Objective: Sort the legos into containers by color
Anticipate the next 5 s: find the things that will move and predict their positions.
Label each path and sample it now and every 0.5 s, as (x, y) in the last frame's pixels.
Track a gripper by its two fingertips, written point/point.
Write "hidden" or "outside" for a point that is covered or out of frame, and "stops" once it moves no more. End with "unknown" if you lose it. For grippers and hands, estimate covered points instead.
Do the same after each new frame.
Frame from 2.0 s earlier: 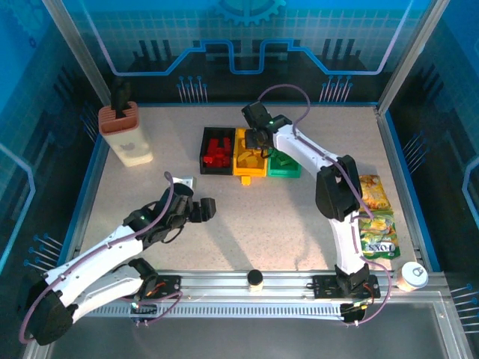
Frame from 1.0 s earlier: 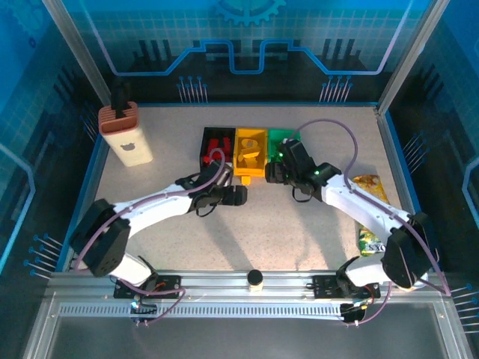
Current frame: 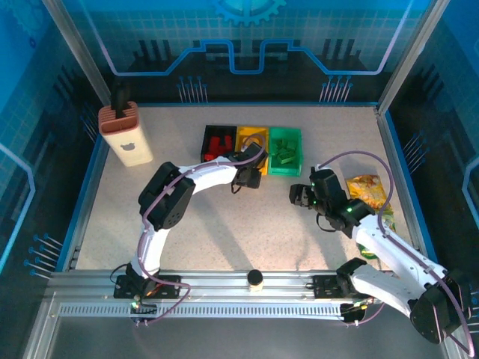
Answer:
robot's left gripper: (241, 179)/(253, 181) (238, 182)/(245, 184) (243, 156)/(251, 157) (249, 143)/(258, 144) (248, 145)/(264, 148) (234, 142)/(255, 145) (196, 147)/(223, 151) (165, 162)/(195, 164) (145, 178)/(176, 176) (140, 191)/(170, 188) (141, 197)/(171, 193)
robot's right gripper: (295, 190)/(315, 192) (295, 193)/(314, 195) (296, 195)/(314, 197) (298, 196)/(316, 198) (298, 196)/(317, 199) (298, 196)/(319, 199) (296, 184)/(324, 182) (303, 182)/(332, 177) (313, 191)/(342, 188) (327, 196)/(357, 198) (320, 205)/(349, 202)

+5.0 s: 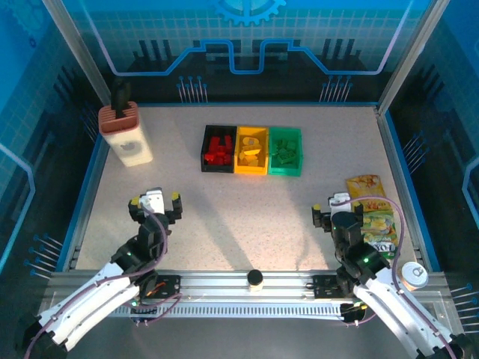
robot's left gripper: (141, 196)/(171, 193) (136, 198)/(166, 193) (130, 193)/(159, 186) (131, 189)/(160, 182) (132, 187)/(161, 179) (134, 185)/(162, 178) (140, 181)/(168, 176) (152, 172)/(179, 170) (157, 170)/(184, 171) (152, 164)/(178, 164) (154, 166)/(179, 165)
robot's right gripper: (320, 205)/(349, 202) (322, 199)/(352, 198) (328, 188)/(358, 191) (329, 183)/(357, 186) (324, 181)/(351, 184) (325, 172)/(353, 175) (325, 172)/(352, 175) (324, 172)/(352, 175) (305, 177)/(332, 172) (316, 158)/(343, 157) (311, 170)/(337, 167)

